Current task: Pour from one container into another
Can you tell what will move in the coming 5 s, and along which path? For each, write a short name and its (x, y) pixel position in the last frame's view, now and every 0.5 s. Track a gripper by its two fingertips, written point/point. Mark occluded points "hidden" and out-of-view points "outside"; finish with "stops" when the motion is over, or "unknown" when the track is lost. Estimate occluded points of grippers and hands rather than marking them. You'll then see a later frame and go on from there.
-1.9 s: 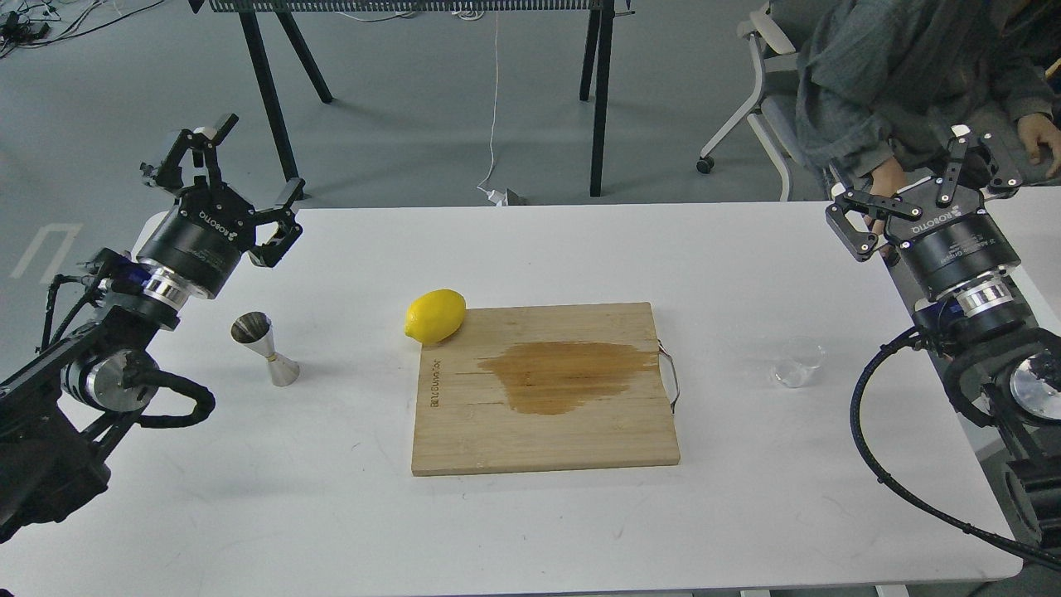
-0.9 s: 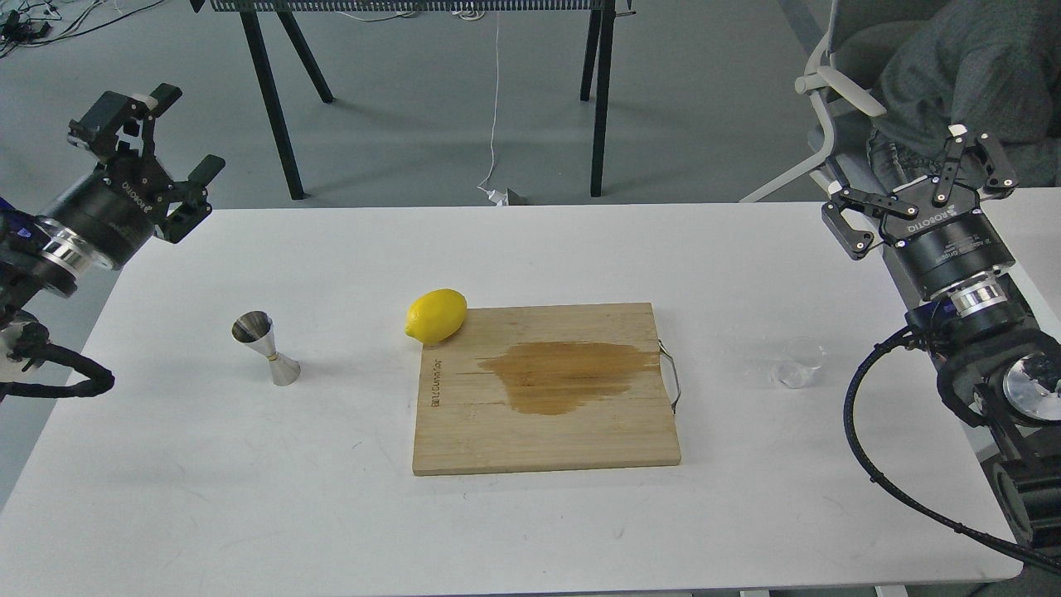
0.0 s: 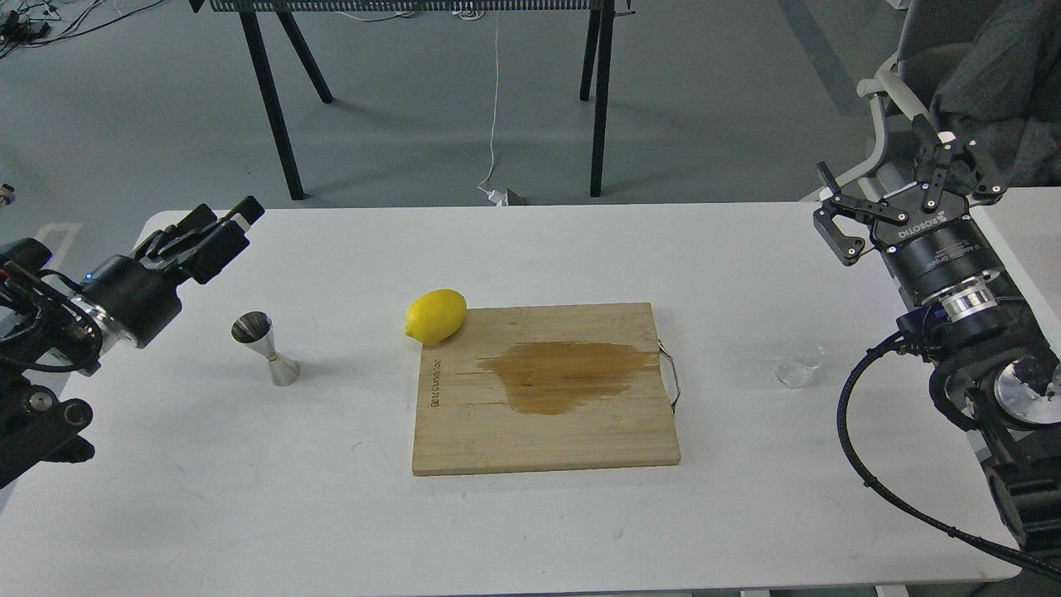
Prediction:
robot's left gripper: (257, 211)/(212, 215) (253, 282)/(203, 278) (250, 336)/(199, 334) (273, 360)/(222, 359) (278, 361)/(227, 363) (301, 354)/(250, 355) (311, 350)/(261, 350) (319, 339)/(269, 340) (321, 336)/(279, 337) (313, 330)/(285, 330) (309, 337)/(289, 337)

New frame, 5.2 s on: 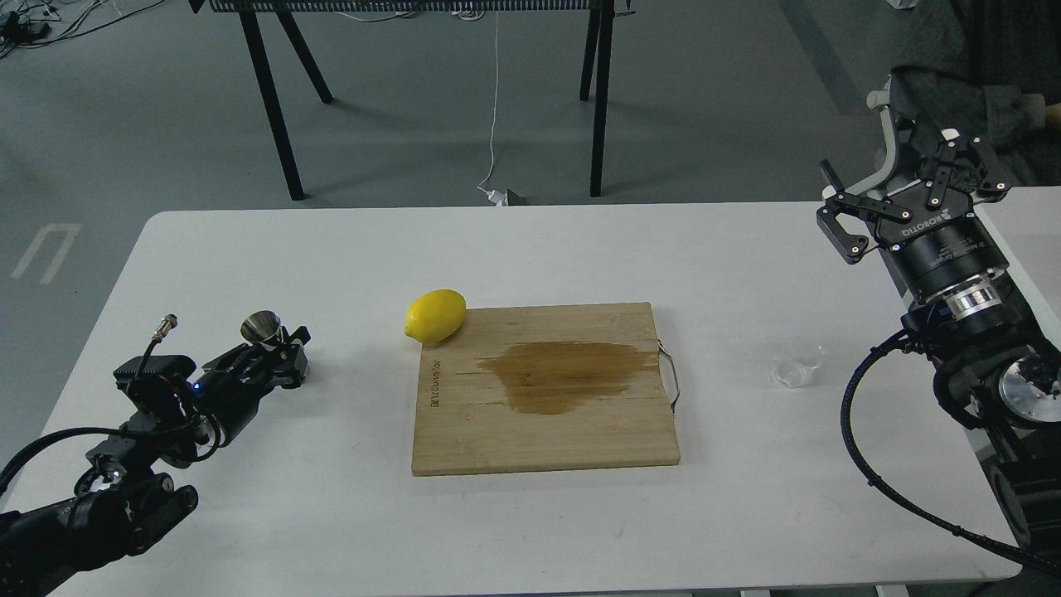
steel jigger: (277, 348) (272, 313) (287, 262) (447, 180) (534, 231) (546, 291) (532, 310) (523, 328) (535, 347) (535, 354) (535, 359)
robot's left gripper: (306, 334)/(291, 334) (299, 332)/(292, 331) (311, 231)/(303, 230) (488, 146)/(481, 144) (606, 258)/(599, 255) (576, 284)/(569, 281) (519, 309)/(512, 306) (556, 316)/(549, 313) (568, 345)/(558, 339) stops
robot's right gripper: (921, 116)/(831, 159) (919, 117)/(829, 160) (917, 110)/(827, 153) (923, 107)/(833, 150) (924, 90)/(834, 133) (937, 8)/(839, 60) (934, 6)/(837, 58) (930, 16)/(834, 68) (915, 27)/(823, 79) stops

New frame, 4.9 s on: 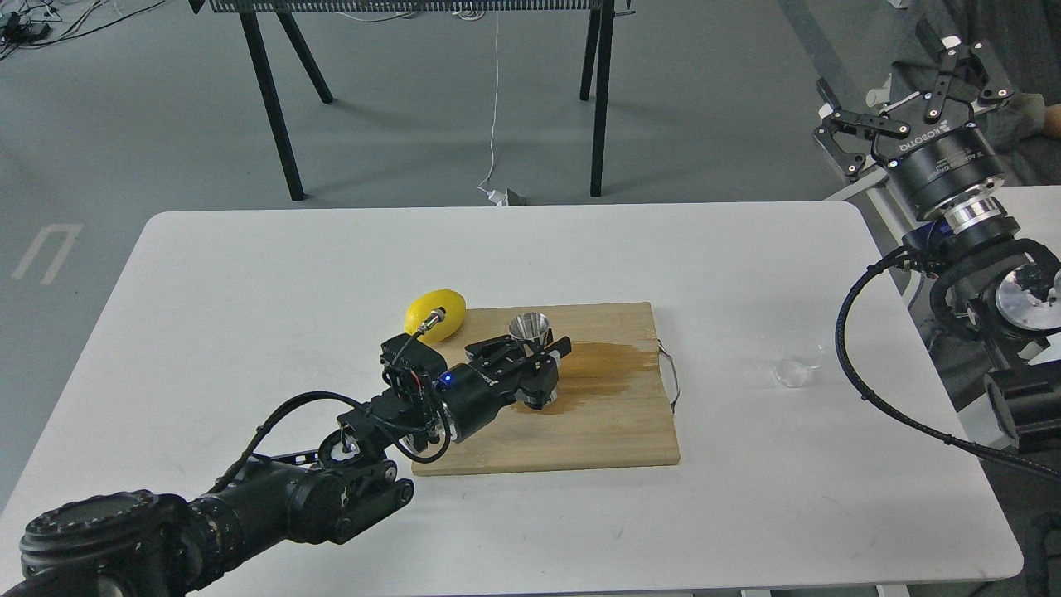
robot's left gripper: (571, 348)/(552, 337) (574, 349)/(546, 334) (580, 360)/(541, 339) (594, 369)/(555, 347) (605, 374)/(566, 352) (593, 364)/(553, 343) (586, 364)/(546, 344) (586, 365)/(546, 346) (584, 371)/(544, 352) (571, 376)/(532, 357) (557, 380)/(518, 362)
robot's right gripper: (920, 26)/(827, 77) (921, 25)/(828, 76) (923, 27)/(830, 78) (925, 30)/(832, 81) (926, 30)/(833, 81) (927, 29)/(834, 80) (934, 26)/(840, 77) (944, 17)/(848, 69) (953, 17)/(855, 69) stops

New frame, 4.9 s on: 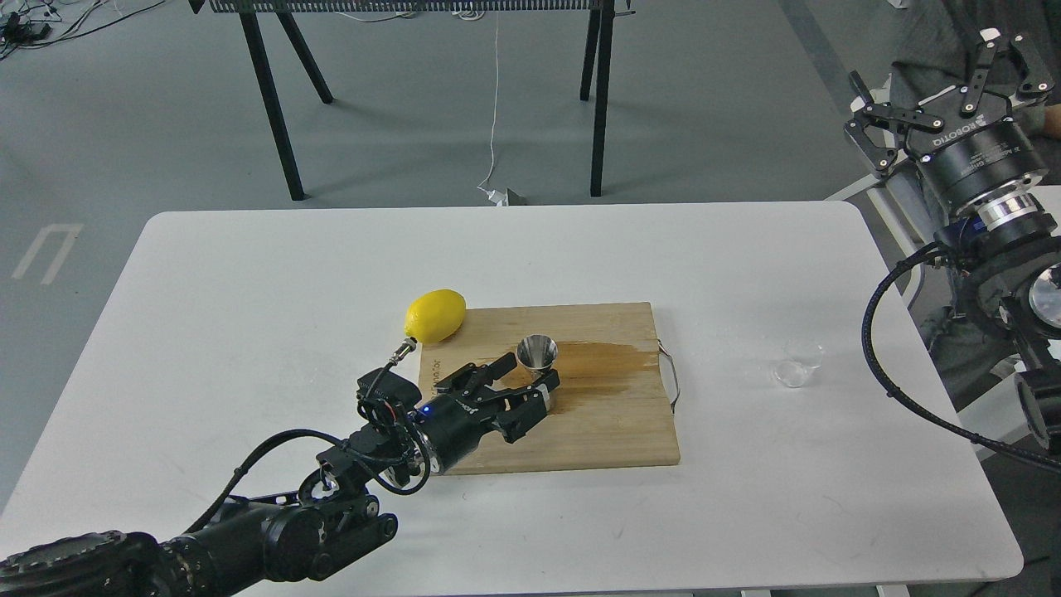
robot's left gripper: (557, 379)/(518, 362) (549, 388)/(510, 370) (511, 377)/(473, 361) (417, 307)/(387, 311) (310, 180)/(333, 232) (163, 129)/(229, 177) (178, 139)/(243, 187) (180, 142)/(245, 190) (180, 144)/(246, 192) stops
robot's right gripper: (958, 17)/(860, 70) (958, 19)/(860, 71) (958, 19)/(860, 72) (956, 23)/(859, 75) (965, 80)/(871, 113) (965, 235)/(889, 238) (898, 370)/(832, 372) (883, 375)/(818, 379) (856, 379)/(794, 384) (848, 369)/(788, 375) (828, 362)/(776, 369)

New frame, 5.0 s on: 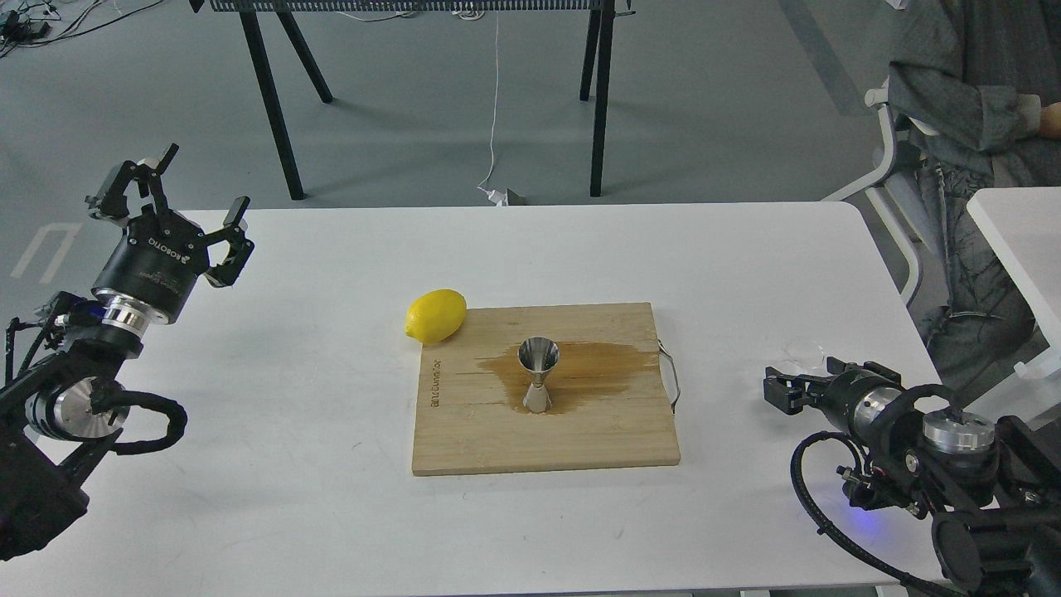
small clear glass cup: (799, 365) (799, 365) (801, 362) (791, 355) (750, 261) (637, 259) (578, 274) (563, 291) (548, 309) stops
robot's right gripper: (828, 362)/(775, 370) (822, 358)/(781, 365) (813, 357)/(788, 362) (800, 350)/(780, 353) (758, 248)/(738, 262) (633, 222)/(620, 244) (579, 250)/(575, 274) (549, 268)/(551, 291) (541, 282)/(547, 303) (532, 290)/(542, 308) (547, 293)/(559, 308)

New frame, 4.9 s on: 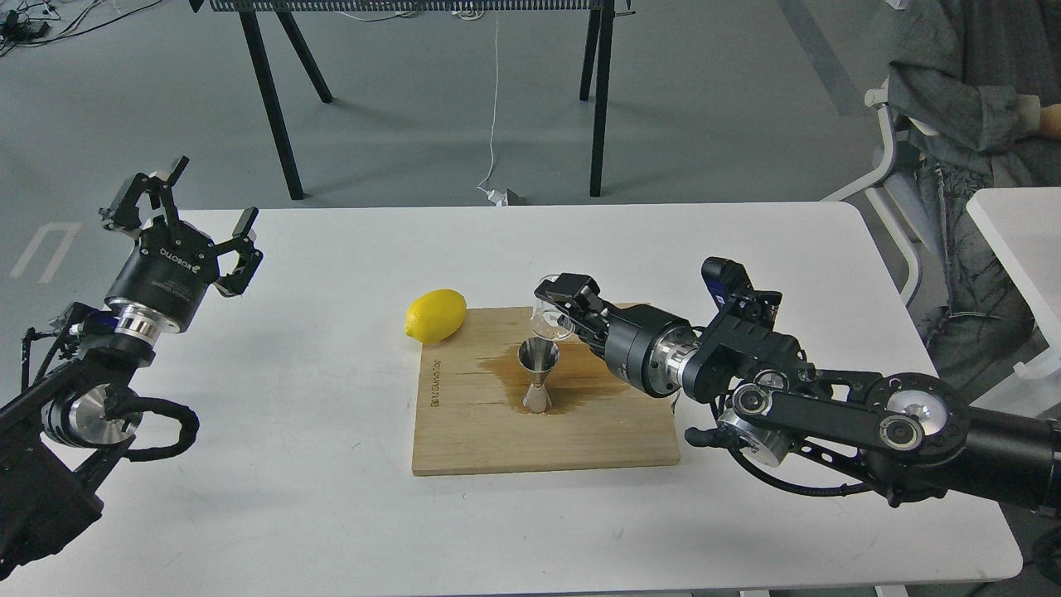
small clear glass cup: (554, 310) (557, 308) (547, 311) (539, 313) (536, 309) (537, 312) (615, 252) (694, 190) (786, 270) (820, 346) (808, 369)
robot's right gripper: (546, 292)/(558, 308) (545, 293)/(558, 307) (532, 297)/(546, 310) (526, 305)/(542, 315) (522, 300)/(539, 309) (524, 306)/(542, 313) (525, 262)/(538, 278) (681, 163)/(665, 186) (828, 257)/(804, 261) (834, 343)/(812, 344) (826, 362)/(793, 364)

